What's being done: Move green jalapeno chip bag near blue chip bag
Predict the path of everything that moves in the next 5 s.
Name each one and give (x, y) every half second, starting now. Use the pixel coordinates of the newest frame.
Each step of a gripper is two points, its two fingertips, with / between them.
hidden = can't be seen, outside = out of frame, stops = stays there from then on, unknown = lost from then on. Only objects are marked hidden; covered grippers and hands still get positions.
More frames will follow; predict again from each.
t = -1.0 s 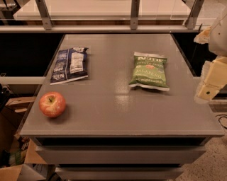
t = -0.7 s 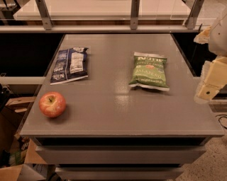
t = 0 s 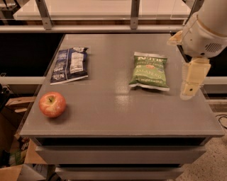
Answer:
green jalapeno chip bag: (149, 71) (149, 71) (149, 71) (149, 71) (147, 71) (145, 70) (144, 68) (142, 65) (141, 62) (136, 52) (131, 43)
robot gripper: (168, 43)/(185, 98) (150, 49)/(176, 96) (139, 59)/(166, 95) (134, 67)/(156, 93) (135, 72)/(149, 89) (136, 72)/(147, 85) (136, 69)/(145, 80) (136, 65)/(145, 76) (137, 60)/(144, 71) (131, 51)/(139, 62) (125, 41)/(133, 53)

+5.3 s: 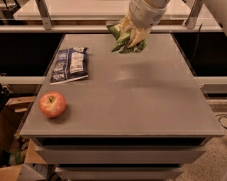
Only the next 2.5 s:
green jalapeno chip bag: (127, 37) (118, 44) (108, 51) (102, 57) (103, 61) (104, 64)
robot gripper: (122, 35)/(129, 47) (112, 42)/(119, 53) (103, 48)/(110, 59) (95, 52)/(104, 65) (92, 52)/(108, 71) (89, 51)/(112, 76)

